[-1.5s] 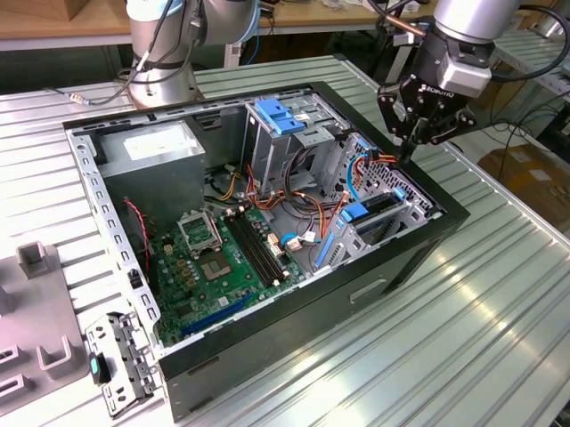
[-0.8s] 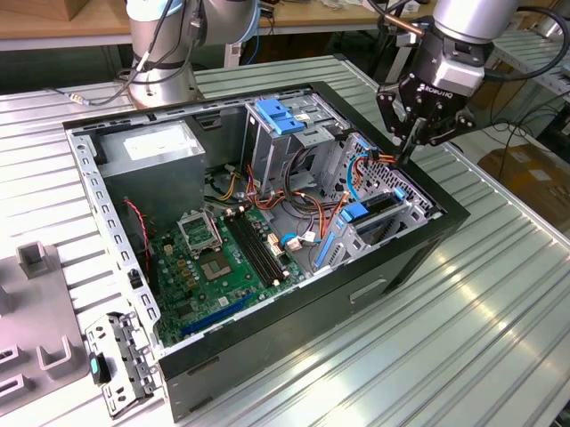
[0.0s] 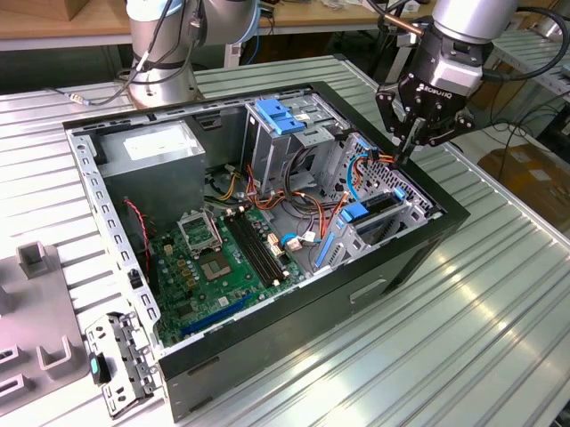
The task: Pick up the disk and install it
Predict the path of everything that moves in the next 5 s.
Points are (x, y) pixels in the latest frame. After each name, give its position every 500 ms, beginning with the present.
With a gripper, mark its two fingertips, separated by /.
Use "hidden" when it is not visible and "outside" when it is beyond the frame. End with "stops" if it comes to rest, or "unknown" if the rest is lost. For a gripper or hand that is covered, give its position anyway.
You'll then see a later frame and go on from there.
gripper: (397, 159)/(401, 160) (397, 159)/(401, 160) (397, 159)/(401, 160) (396, 159)/(401, 161) (395, 160)/(399, 162) (389, 162)/(394, 164) (388, 163)/(393, 165) (388, 164)/(391, 167) stops

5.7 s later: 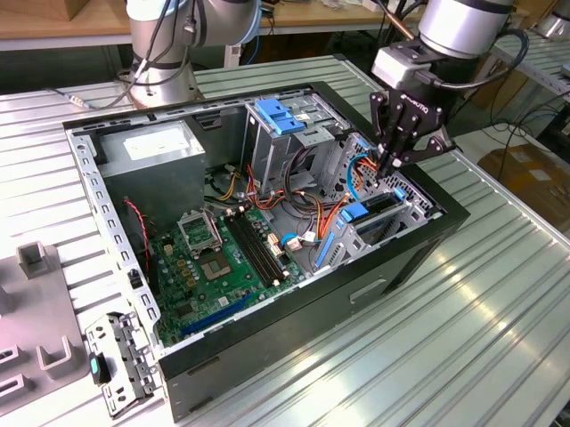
multicoloured SATA power cable: (370, 169) (370, 170) (370, 171) (370, 171) (371, 173) (372, 176) (372, 179) stops
gripper: (382, 170)/(386, 174) (382, 173)/(386, 176) (382, 173)/(386, 176) (383, 173)/(386, 176) (388, 180)/(391, 184) (386, 183)/(389, 186) (385, 187)/(388, 190) (384, 188)/(387, 191) stops

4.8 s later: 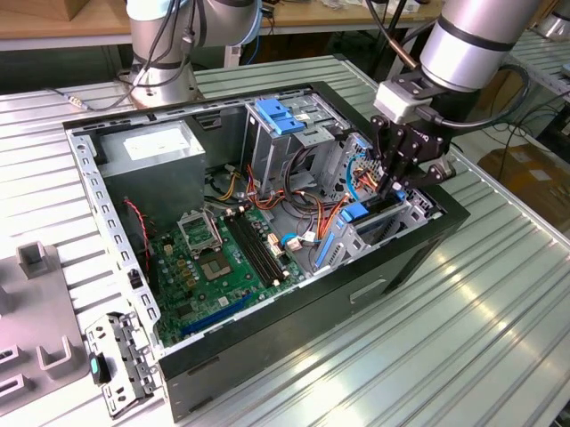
gripper: (382, 191)/(386, 195) (382, 192)/(385, 195) (381, 185)/(391, 195) (384, 186)/(390, 192) (387, 188)/(387, 189) (387, 188)/(387, 189) (387, 188)/(387, 189) (386, 189)/(386, 189) (383, 190)/(383, 190) (389, 178)/(390, 178) (395, 161)/(395, 162)

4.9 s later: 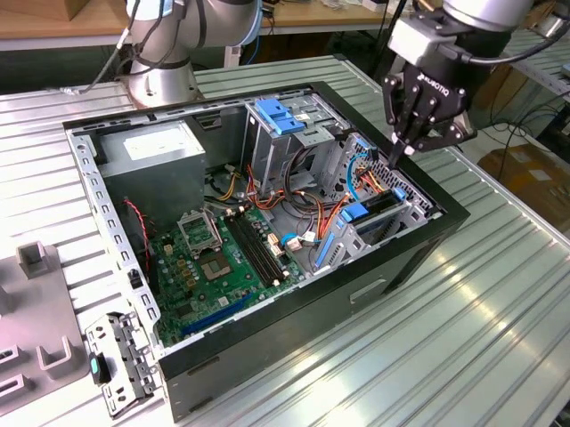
gripper: (395, 164)/(396, 164) (388, 153)/(388, 153) (376, 143)/(376, 143) (372, 142)/(372, 142) (372, 142)/(372, 143) (372, 142)/(372, 143) (372, 142)/(372, 143) (374, 144)/(374, 144) (373, 143)/(377, 146) (372, 144)/(380, 150) (371, 146)/(379, 151)

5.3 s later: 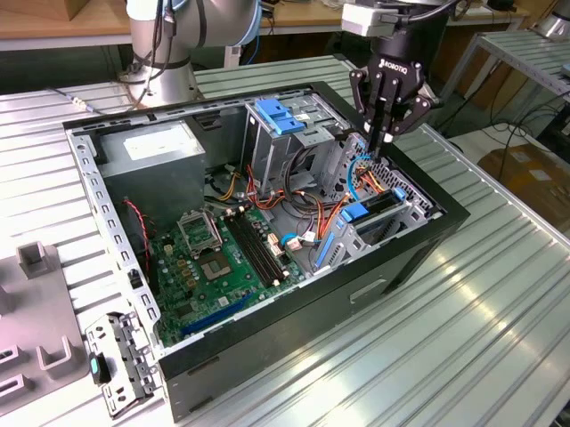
gripper: (372, 151)/(380, 156) (371, 157)/(379, 162) (373, 162)/(378, 165) (374, 165)/(379, 168) (375, 167)/(378, 168) (375, 167)/(379, 169) (374, 168)/(377, 169) (365, 170)/(368, 172) (360, 169)/(363, 171) (364, 175)/(367, 177) (368, 180)/(371, 183)

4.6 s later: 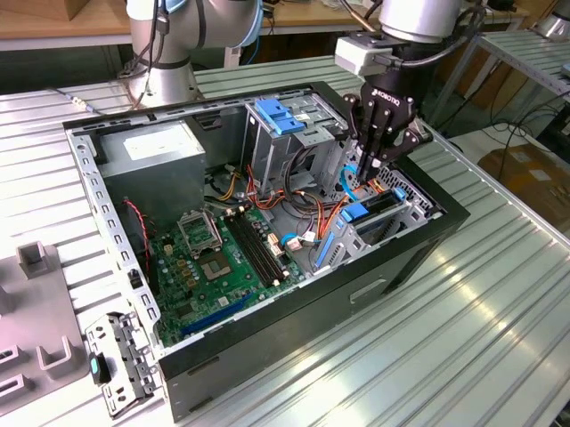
gripper: (365, 176)/(368, 179) (368, 180)/(371, 183) (368, 180)/(371, 183) (369, 180)/(372, 182) (371, 180)/(374, 182) (373, 179)/(376, 182) (372, 180)/(376, 182) (373, 180)/(376, 182) (375, 183)/(377, 186) stops

